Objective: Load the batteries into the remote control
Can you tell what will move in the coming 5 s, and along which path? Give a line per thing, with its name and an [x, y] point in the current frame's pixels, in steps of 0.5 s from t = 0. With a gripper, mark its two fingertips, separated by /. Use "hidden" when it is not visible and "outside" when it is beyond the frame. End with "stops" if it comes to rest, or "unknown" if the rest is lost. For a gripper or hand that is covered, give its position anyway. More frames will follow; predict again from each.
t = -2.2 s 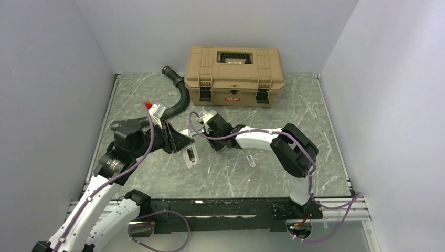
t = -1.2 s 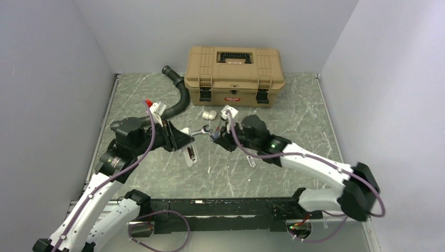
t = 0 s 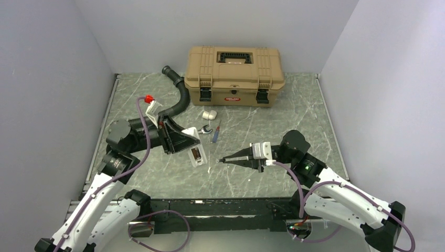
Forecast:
white remote control: [195, 147] [194, 149] [194, 151] [193, 150] [191, 146] [187, 140] stops
small black battery: [219, 160] [218, 152] hidden hidden hidden [227, 155] stops
robot's left gripper: [199, 136]/[200, 139] [198, 139]/[198, 143] [198, 141]/[198, 144] [197, 140]/[198, 143] [196, 138]/[198, 140] [188, 130]/[191, 131] stops
robot's right gripper: [223, 161]/[223, 159] [222, 148]/[222, 146] [225, 150]/[226, 149] [228, 158]/[230, 157] [226, 157]/[237, 150] [210, 128]/[222, 121] [195, 144]/[204, 136] [191, 145]/[198, 139] [190, 147]/[197, 141] stops

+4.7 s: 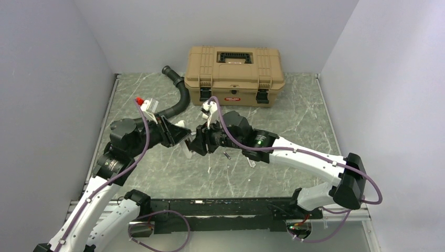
white remote control: [185, 139] [185, 139] [185, 139] [187, 143] [189, 147] stops
robot's left gripper: [187, 129]/[190, 130] [187, 129]/[190, 129] [187, 129]/[190, 130] [187, 129]/[190, 130] [195, 136]/[197, 139] stops
robot's right gripper: [188, 146]/[195, 140] [188, 146]/[193, 141] [188, 146]/[193, 142] [191, 146]/[200, 137] [215, 131]/[226, 126] [223, 144]/[227, 143] [224, 155]/[225, 155] [226, 160]/[226, 160] [227, 158]/[228, 158] [230, 156]/[231, 156] [232, 155]/[232, 155]

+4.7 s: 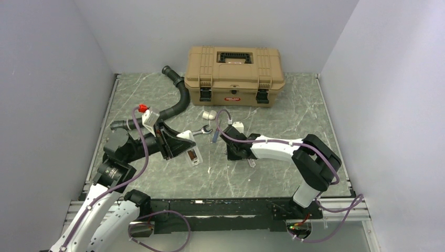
small black battery: hidden hidden [227, 151] [226, 148] [224, 146] [220, 143] [217, 142] [216, 142] [215, 142] [216, 143] hidden
robot's right gripper: [231, 156]/[231, 156] [232, 154]/[233, 154] [232, 152]/[232, 152] [233, 147]/[234, 147] [231, 146]/[231, 146] [225, 143]/[225, 143] [221, 142]/[226, 141] [217, 140]/[223, 139] [215, 139]/[221, 138] [217, 139]/[222, 139] [219, 141]/[221, 141]

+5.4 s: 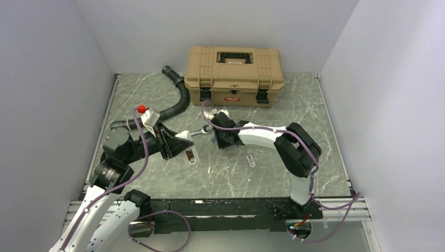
white remote control: [188, 148] [188, 148] [188, 147] [188, 146] [188, 145] [188, 144] [189, 142] [192, 140] [196, 139] [202, 141] [208, 141]
small black battery: hidden hidden hidden hidden hidden hidden [218, 153] [219, 140] [219, 128] [219, 126] [218, 130]
robot's left gripper: [191, 138]/[193, 141] [191, 138]/[193, 141] [191, 137]/[193, 140] [191, 137]/[193, 140] [190, 135]/[193, 138] [190, 133]/[193, 135] [191, 132]/[193, 135] [195, 135]/[196, 138] [197, 129]/[199, 130] [200, 131]/[201, 130] [206, 131]/[207, 130]
robot's right gripper: [220, 145]/[224, 144] [221, 146]/[223, 145] [221, 148]/[223, 147] [222, 148]/[223, 147] [223, 144]/[224, 143] [222, 145]/[222, 143] [220, 160]/[220, 158] [222, 156]/[221, 154] [222, 129]/[223, 128] [222, 134]/[223, 132] [220, 141]/[221, 141]

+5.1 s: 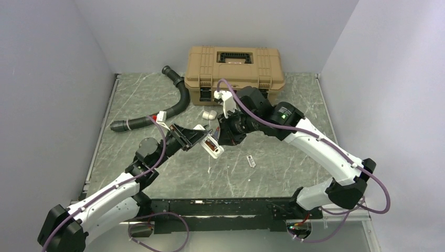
small black battery: [218, 130] hidden hidden hidden hidden [211, 142] stops
robot's right gripper: [219, 143]/[220, 142] [217, 147]/[219, 146] [217, 147]/[218, 146] [216, 148]/[217, 147] [216, 149]/[218, 148] [217, 149]/[218, 148] [215, 148]/[216, 147] [214, 149]/[215, 148] stops

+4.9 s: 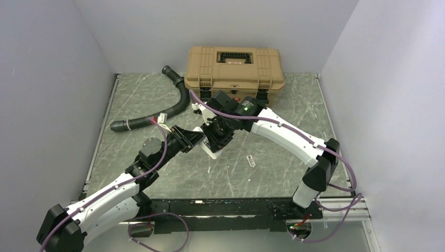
white remote control: [207, 143] [207, 143] [207, 142] [207, 142] [207, 142] [209, 144] [211, 151] [212, 157] stops
small black battery: [210, 145] hidden hidden hidden [212, 145] [213, 148] [213, 155] [214, 161] stops
robot's left gripper: [204, 134]/[206, 132] [204, 134]/[205, 132] [204, 133]/[205, 132] [204, 133]/[205, 131] [204, 132]/[205, 131] [205, 134]/[206, 132] [210, 142]/[211, 140] [212, 149]/[213, 147] stops
robot's right gripper: [213, 151]/[214, 149] [212, 152]/[214, 149] [210, 151]/[214, 148] [210, 150]/[215, 145] [209, 145]/[215, 140] [212, 139]/[218, 132] [220, 149]/[223, 134] [219, 158]/[216, 148] [220, 167]/[216, 158] stops

